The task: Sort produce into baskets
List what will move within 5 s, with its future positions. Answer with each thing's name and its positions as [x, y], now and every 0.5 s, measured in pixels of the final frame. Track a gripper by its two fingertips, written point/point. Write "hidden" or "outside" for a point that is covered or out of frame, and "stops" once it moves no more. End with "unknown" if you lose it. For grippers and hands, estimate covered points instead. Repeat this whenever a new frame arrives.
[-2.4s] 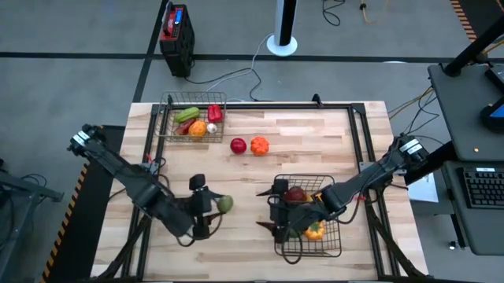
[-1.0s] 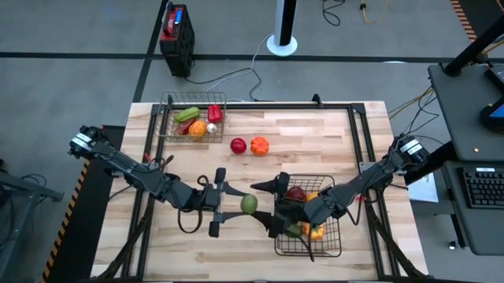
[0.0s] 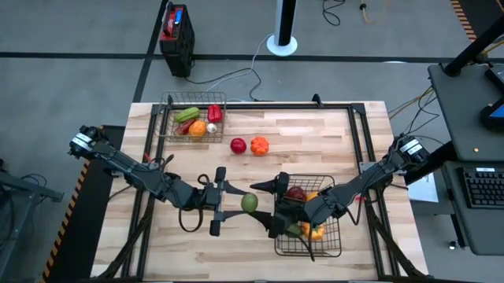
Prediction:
green round fruit: [250, 202] [250, 200] [251, 199] [263, 193] hidden hidden [295, 214] hidden hidden [292, 214] [292, 214]
robot's left gripper: [250, 196]/[249, 210] [250, 193]/[250, 208] [251, 190]/[250, 210] [245, 187]/[243, 210] [228, 169]/[231, 190] [230, 172]/[232, 192] [231, 173]/[234, 193] [231, 173]/[234, 193] [231, 173]/[234, 193] [233, 179]/[234, 200] [240, 198]/[233, 219]
robot's right gripper: [247, 210]/[251, 186] [248, 208]/[250, 192] [248, 208]/[250, 191] [255, 197]/[259, 181] [277, 209]/[282, 192] [295, 229]/[299, 214] [301, 224]/[304, 207] [293, 224]/[296, 206] [264, 253]/[255, 232] [254, 237]/[247, 216] [265, 170]/[277, 154]

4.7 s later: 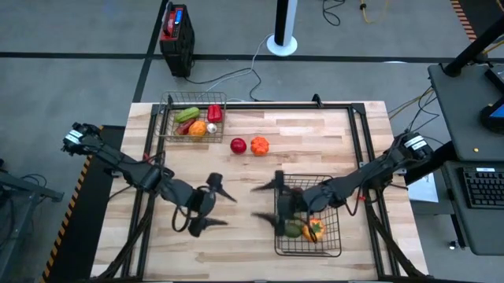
robot's left gripper: [236, 201]/[229, 222] [242, 193]/[236, 214] [244, 166]/[245, 187] [239, 147]/[243, 166] [239, 144]/[240, 161] [241, 139]/[241, 155] [244, 139]/[244, 155] [255, 138]/[255, 153] [262, 127]/[264, 144] [260, 123]/[264, 137] [260, 131]/[263, 140]
robot's right gripper: [250, 213]/[250, 191] [273, 159]/[287, 145] [284, 148]/[297, 135] [295, 156]/[307, 146] stops

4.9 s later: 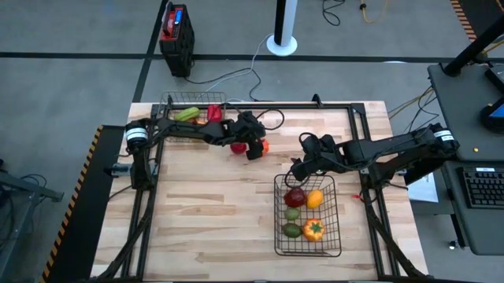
small orange pumpkin: [259, 146] [259, 147] [259, 151] [257, 154] stops
robot's left gripper: [261, 129]/[264, 140] [259, 135]/[261, 143] [258, 141]/[260, 150] [255, 143]/[257, 151] [249, 149]/[251, 157] [252, 154]/[253, 162] [254, 160]/[254, 160] [248, 160]/[248, 160] [254, 158]/[254, 158] [259, 151]/[259, 151] [259, 152]/[259, 152]

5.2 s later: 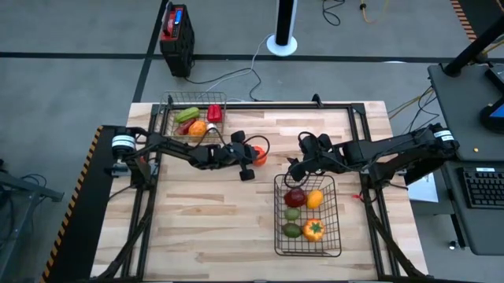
small orange pumpkin: [257, 156] [260, 145] [263, 134] [264, 127] stops
robot's left gripper: [258, 153]/[258, 153] [256, 154]/[256, 154] [249, 161]/[249, 161] [248, 161]/[248, 161] [241, 159]/[241, 159] [224, 155]/[224, 155] stops
robot's right gripper: [288, 158]/[299, 147] [288, 158]/[299, 147] [288, 157]/[299, 147] [287, 157]/[298, 147] [278, 146]/[290, 137] [265, 128]/[278, 118] [259, 118]/[273, 111] [257, 117]/[272, 113] [259, 119]/[274, 115] [262, 124]/[277, 120] [260, 125]/[275, 120]

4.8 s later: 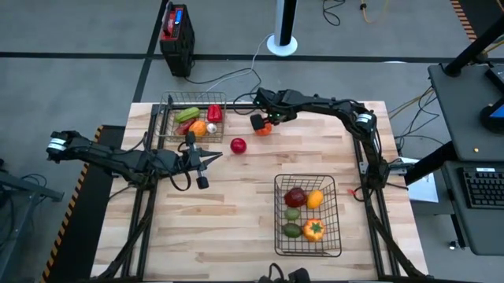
small orange pumpkin: [263, 127] [263, 127] [263, 122] [264, 121] [265, 120] [265, 120] [265, 122] [265, 124] [268, 132] [272, 141] [272, 143]
robot's right gripper: [261, 124]/[276, 120] [260, 126]/[273, 122] [261, 127]/[271, 124] [264, 115]/[271, 113] [266, 113]/[266, 112] [264, 118]/[264, 118] [265, 122]/[265, 122] [263, 109]/[263, 109] [263, 118]/[263, 118] [262, 130]/[262, 130] [280, 129]/[280, 129]

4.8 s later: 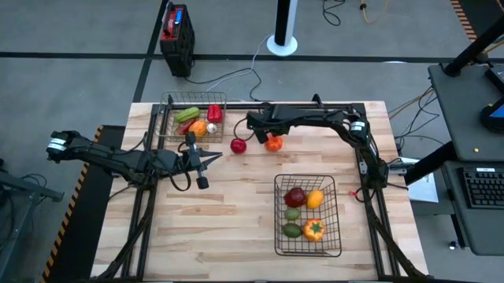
small orange pumpkin: [273, 142] [269, 145] [253, 167] [250, 175] hidden [250, 178] [247, 177] [247, 176] [247, 176] [245, 174] [243, 172]
robot's left gripper: [222, 154]/[222, 154] [222, 154]/[222, 154] [222, 154]/[222, 154] [227, 174]/[227, 174] [230, 186]/[230, 186] [236, 189]/[236, 189] [236, 189]/[236, 189] [223, 176]/[223, 176] [216, 168]/[218, 178] [215, 166]/[219, 181] [216, 169]/[219, 183]
robot's right gripper: [279, 127]/[279, 127] [275, 135]/[275, 135] [256, 156]/[256, 156] [254, 170]/[254, 170] [253, 171]/[253, 171] [252, 179]/[254, 175] [244, 182]/[251, 163] [244, 183]/[249, 164] [244, 181]/[249, 162] [246, 177]/[253, 159] [241, 182]/[247, 165]

